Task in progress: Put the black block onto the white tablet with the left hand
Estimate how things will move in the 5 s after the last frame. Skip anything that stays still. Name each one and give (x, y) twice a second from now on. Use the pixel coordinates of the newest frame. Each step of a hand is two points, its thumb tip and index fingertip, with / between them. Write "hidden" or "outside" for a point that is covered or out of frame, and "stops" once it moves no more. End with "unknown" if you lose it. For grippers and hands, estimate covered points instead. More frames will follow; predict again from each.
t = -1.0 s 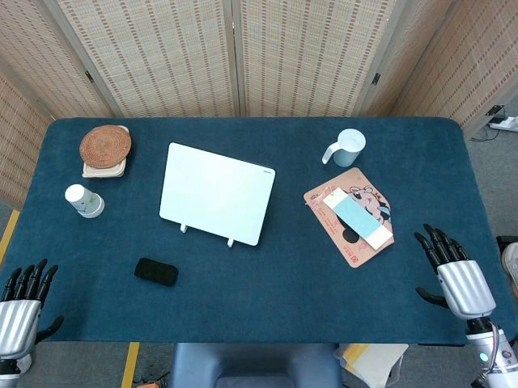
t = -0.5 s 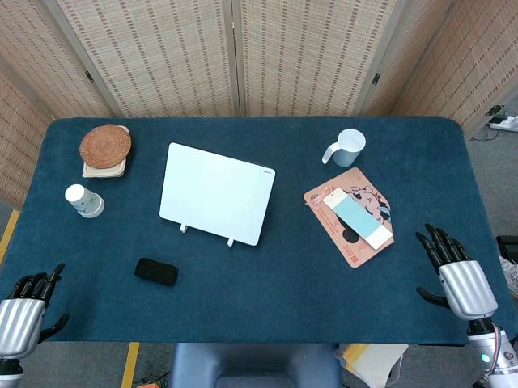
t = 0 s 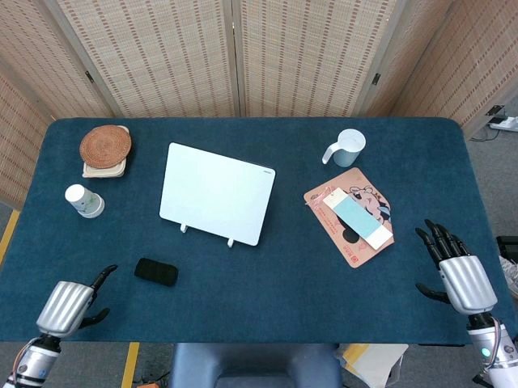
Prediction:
black block: (156, 272) (156, 272) (156, 272) (155, 273) (155, 267) (157, 247) (183, 216) (204, 204) (213, 200) (219, 200) (221, 200)
left robot hand: (108, 310)/(116, 266) (141, 294)/(151, 258) (149, 290)/(160, 259) (153, 286)/(161, 259) (154, 279)/(158, 253) (157, 258)/(160, 233) (183, 228)/(184, 204) (204, 216)/(206, 192) (213, 211)/(215, 187) (218, 211)/(221, 187) (223, 214)/(225, 187)
right robot hand: (417, 285)/(416, 229) (418, 283)/(419, 228) (419, 282)/(420, 227) (421, 283)/(421, 226) (419, 283)/(421, 227) (420, 283)/(422, 227) (428, 279)/(434, 222) (436, 275)/(446, 217) (442, 272)/(454, 214) (445, 271)/(459, 213) (446, 271)/(461, 213)

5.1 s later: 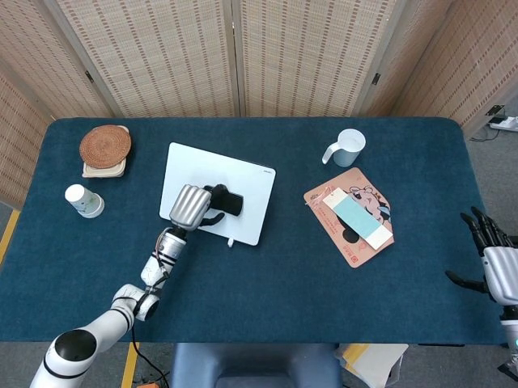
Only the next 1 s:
left robot hand: (223, 214)/(226, 188) (219, 217)/(226, 183) (167, 242)/(171, 204)
right robot hand: (446, 272)/(461, 213) (443, 274)/(456, 216) (434, 280)/(442, 221)

